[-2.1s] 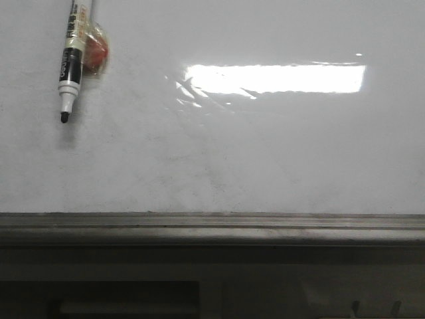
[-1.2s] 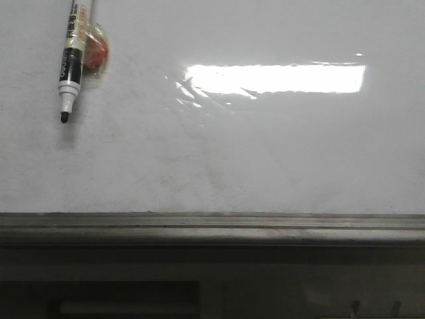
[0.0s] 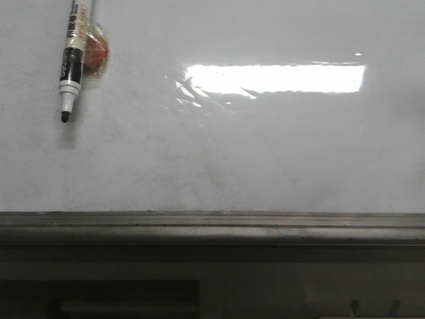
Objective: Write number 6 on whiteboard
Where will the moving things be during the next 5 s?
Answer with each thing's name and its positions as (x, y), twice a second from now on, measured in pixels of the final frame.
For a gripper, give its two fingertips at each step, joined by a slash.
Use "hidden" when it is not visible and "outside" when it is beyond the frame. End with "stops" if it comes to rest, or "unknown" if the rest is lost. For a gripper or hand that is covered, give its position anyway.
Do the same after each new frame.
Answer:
marker with taped red magnet: (77, 47) (77, 47) (77, 47) (98, 48) (89, 28) (158, 47) (212, 53) (218, 45) (266, 7) (304, 0) (331, 17)
left gripper: outside outside (104, 36)/(52, 54) (108, 64)/(77, 64) (100, 41)/(74, 41) (158, 76)/(126, 73) (204, 88)/(170, 85) (212, 76)/(181, 73) outside outside outside
right gripper: outside outside outside outside outside (353, 0)/(356, 26) (281, 3)/(286, 36) (243, 12)/(260, 31) outside outside outside

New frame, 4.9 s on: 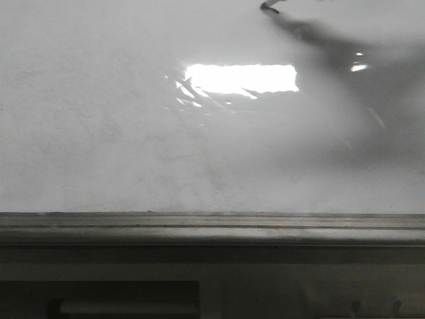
marker with taped red magnet: (332, 0) (325, 83) (268, 53) (297, 21) (281, 9) (278, 6) (278, 6) (157, 0) (78, 37) (80, 45) (84, 38)
left gripper: outside outside outside outside (266, 47)/(229, 47) (267, 56)/(231, 51) (268, 66)/(233, 57) outside (75, 81)/(49, 82) (97, 80)/(67, 81) (111, 71)/(79, 73)
right gripper: outside (345, 60)/(359, 65) (287, 31)/(303, 40) (335, 0)/(349, 1) outside outside outside outside outside outside outside

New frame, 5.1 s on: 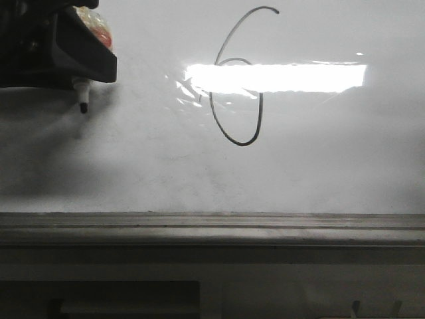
left gripper: (114, 69)/(81, 72) (139, 59)/(74, 72) outside outside outside outside outside outside outside outside outside

